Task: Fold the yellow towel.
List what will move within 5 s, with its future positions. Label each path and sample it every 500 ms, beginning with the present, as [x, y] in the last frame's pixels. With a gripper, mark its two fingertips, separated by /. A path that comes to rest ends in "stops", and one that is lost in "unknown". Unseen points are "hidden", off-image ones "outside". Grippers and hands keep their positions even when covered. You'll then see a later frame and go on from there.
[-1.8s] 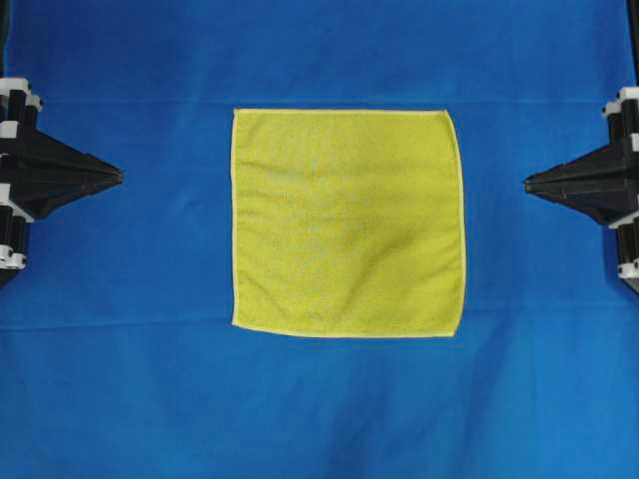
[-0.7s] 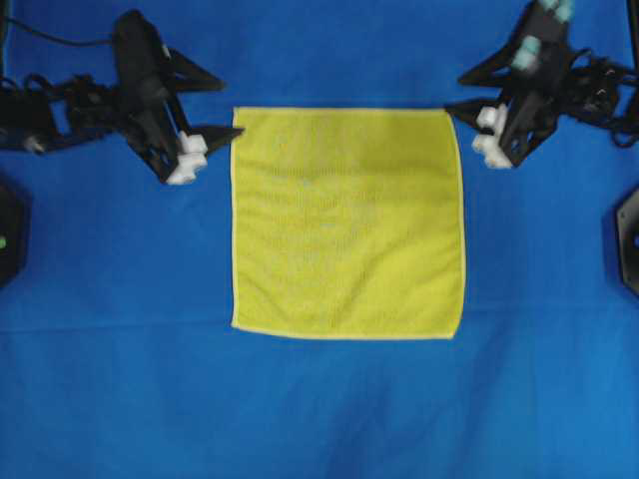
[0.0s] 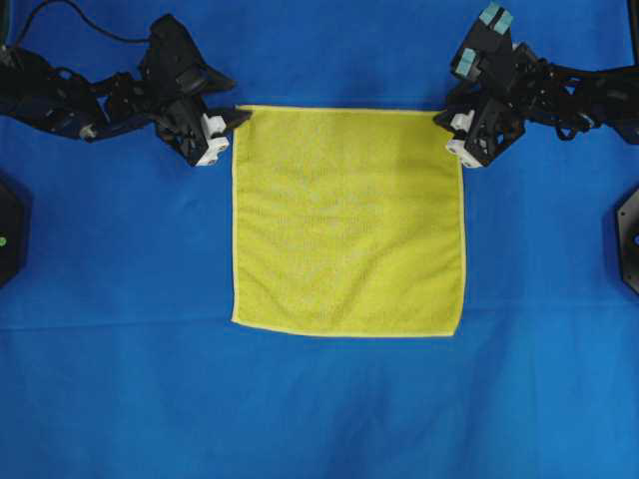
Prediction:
yellow towel: [347, 222] [347, 220] [346, 214] [348, 229] [348, 262] [346, 273] stops
robot's left gripper: [228, 85]/[249, 121] [238, 112]/[241, 119] [243, 96]/[246, 104] [251, 135]/[253, 143] [246, 258]/[245, 267] [238, 310]/[236, 319] [246, 308]/[243, 325] [251, 283]/[243, 333] [256, 208]/[255, 257] [256, 200]/[258, 245] [246, 219]/[246, 233]
robot's right gripper: [430, 126]/[454, 88] [441, 117]/[449, 103] [443, 99]/[452, 84] [444, 131]/[452, 115] [451, 251]/[455, 233] [449, 316]/[450, 297] [448, 330]/[449, 311] [445, 341]/[447, 283] [445, 250]/[460, 197] [439, 239]/[457, 191] [442, 233]/[453, 202]

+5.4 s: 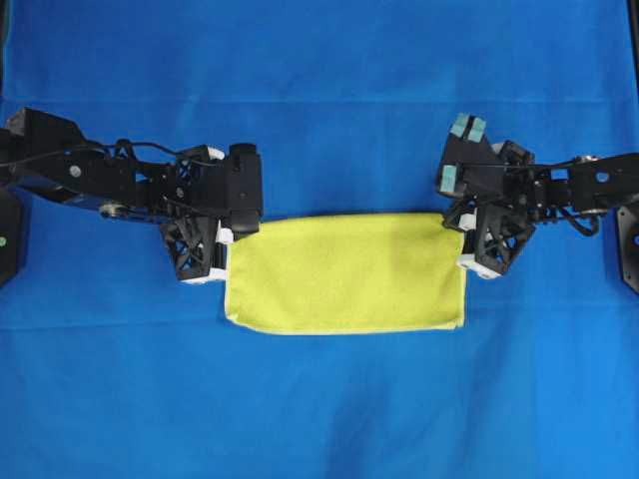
yellow towel: [346, 273] [353, 247] [360, 220] [369, 196] [366, 186] [388, 185] [456, 191] [432, 200] [408, 199] [390, 195] [371, 194]
robot's left gripper: [245, 225]/[245, 233] [247, 211]/[248, 221] [250, 210]/[250, 220] [318, 282]/[316, 293] [376, 300]/[373, 312] [406, 305]/[404, 317] [488, 322]/[486, 334] [433, 318]/[431, 329] [353, 312]/[353, 322] [348, 313]/[348, 325] [323, 312]/[319, 369]
robot's right gripper: [444, 228]/[450, 211] [465, 197]/[472, 177] [472, 180]/[480, 160] [430, 82]/[441, 63] [350, 44]/[361, 23] [361, 50]/[371, 30] [460, 61]/[472, 41] [424, 73]/[434, 55] [355, 80]/[363, 62] [350, 82]/[358, 64] [350, 93]/[373, 41]

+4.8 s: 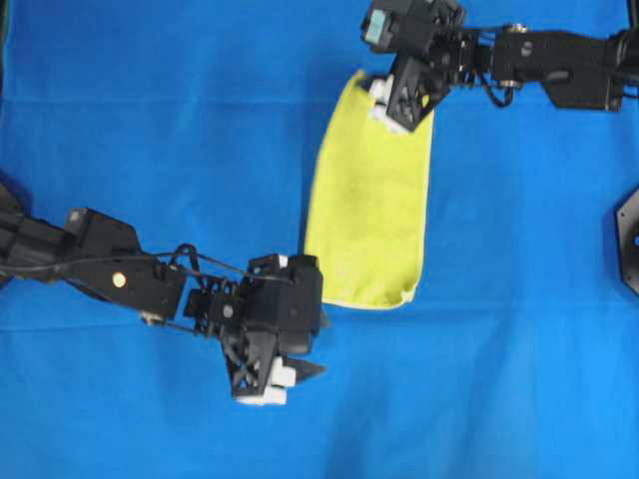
yellow towel: [372, 195] [369, 193] [368, 193] [368, 193] [368, 193] [368, 193] [368, 192] [368, 187] [367, 185] [368, 180] [367, 193]
robot's left gripper: [334, 320]/[329, 374] [319, 300]/[312, 361] [272, 200]/[265, 266] [202, 146]/[201, 210] [219, 136]/[221, 199] [305, 78]/[320, 130] [315, 57]/[335, 100] [319, 58]/[339, 97] [328, 82]/[331, 89] [329, 70]/[332, 77] [329, 88]/[332, 95]
robot's right gripper: [351, 91]/[376, 39] [351, 101]/[372, 43] [436, 125]/[457, 58] [487, 151]/[506, 88] [483, 135]/[506, 75] [440, 104]/[468, 54] [407, 111]/[432, 67] [402, 107]/[427, 64] [409, 95]/[418, 79] [415, 79]/[425, 63] [409, 98]/[419, 81]

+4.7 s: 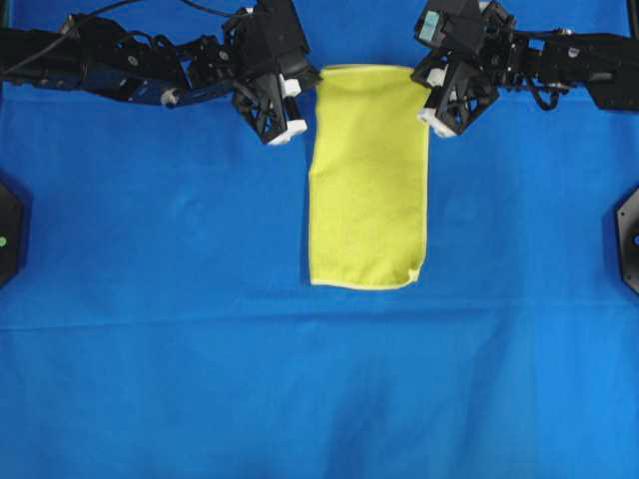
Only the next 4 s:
yellow towel: [368, 178] [367, 205] [366, 219] [366, 230] stops
robot's left gripper: [326, 73]/[329, 80] [331, 123]/[332, 131] [302, 221]/[301, 229] [306, 260]/[305, 268] [314, 240]/[307, 288] [303, 234]/[296, 280] [224, 205]/[215, 258] [126, 184]/[118, 238] [103, 180]/[98, 229]
robot's right gripper: [412, 81]/[422, 64] [410, 126]/[419, 108] [408, 205]/[416, 186] [410, 239]/[417, 220] [398, 261]/[415, 208] [400, 272]/[415, 214] [465, 224]/[480, 157] [545, 202]/[556, 136] [546, 203]/[557, 144]

